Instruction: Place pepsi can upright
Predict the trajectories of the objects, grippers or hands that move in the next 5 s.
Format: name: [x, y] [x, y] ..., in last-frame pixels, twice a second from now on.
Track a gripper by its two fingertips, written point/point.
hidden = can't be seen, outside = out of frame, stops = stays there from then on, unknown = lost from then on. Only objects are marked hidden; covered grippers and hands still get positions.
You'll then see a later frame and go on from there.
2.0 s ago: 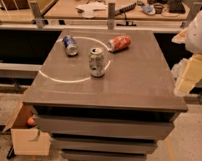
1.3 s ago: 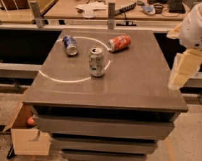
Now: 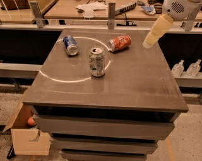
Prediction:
robot gripper with yellow fingers: [146, 46]/[164, 11] [130, 36]/[154, 12] [105, 26]/[139, 16] [87, 22]/[124, 20] [79, 23]/[116, 23] [72, 24]/[109, 26] [65, 25]/[101, 30] [58, 30]/[95, 33] [53, 34]/[89, 32] [56, 40]/[85, 37] [60, 46]/[80, 43]

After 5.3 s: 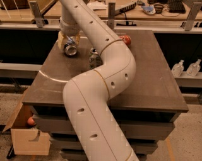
blue pepsi can: [70, 45] [77, 33] [84, 20] [97, 13] [101, 6] [100, 2] [99, 3] [98, 7] [92, 23] [86, 41] [86, 55]
robot gripper with yellow fingers: [62, 50]/[77, 46] [70, 36]/[86, 32] [78, 23]/[94, 19] [91, 14]/[106, 11] [93, 7]/[107, 4] [90, 2]/[103, 0] [89, 3]/[99, 0] [88, 9]/[96, 1] [83, 30]/[93, 17] [78, 52]/[90, 36] [79, 65]/[90, 49]

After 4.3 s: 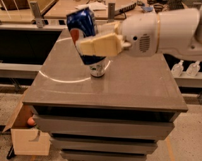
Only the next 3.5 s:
blue pepsi can: [86, 37] [86, 51] [86, 64] [86, 74] [86, 76] [89, 78] [92, 79] [94, 80]
robot gripper with yellow fingers: [78, 47]/[90, 32] [79, 60]/[90, 45] [80, 74]/[90, 58] [80, 83]/[90, 66] [80, 83]/[90, 68] [94, 88]/[108, 63] [108, 94]/[126, 59] [117, 97]/[138, 57]

